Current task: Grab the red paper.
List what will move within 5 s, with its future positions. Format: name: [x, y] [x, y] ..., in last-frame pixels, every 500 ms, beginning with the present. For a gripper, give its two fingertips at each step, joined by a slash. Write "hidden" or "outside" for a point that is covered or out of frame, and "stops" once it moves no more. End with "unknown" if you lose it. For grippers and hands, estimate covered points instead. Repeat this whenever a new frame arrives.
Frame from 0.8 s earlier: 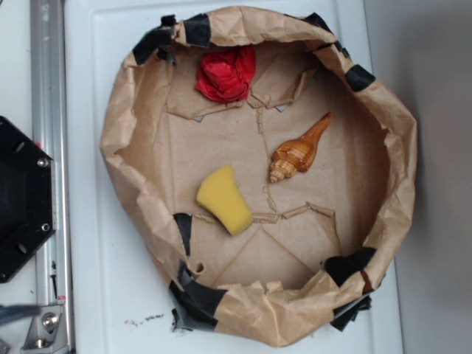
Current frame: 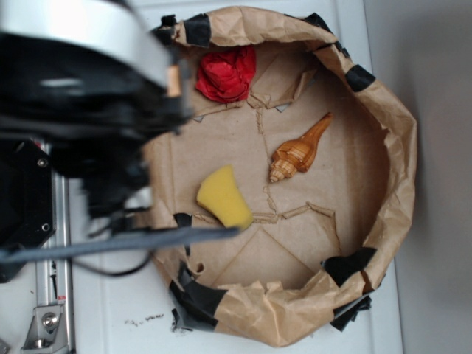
robot's right gripper: [131, 96]/[124, 197] [163, 89]/[164, 187] [283, 99]/[250, 176] [323, 118]/[264, 164] [299, 91]/[238, 128] [264, 120]/[199, 153] [270, 135]/[203, 164] [282, 85]/[223, 115] [277, 76]/[222, 101] [264, 61]/[225, 83] [274, 82]/[234, 106]

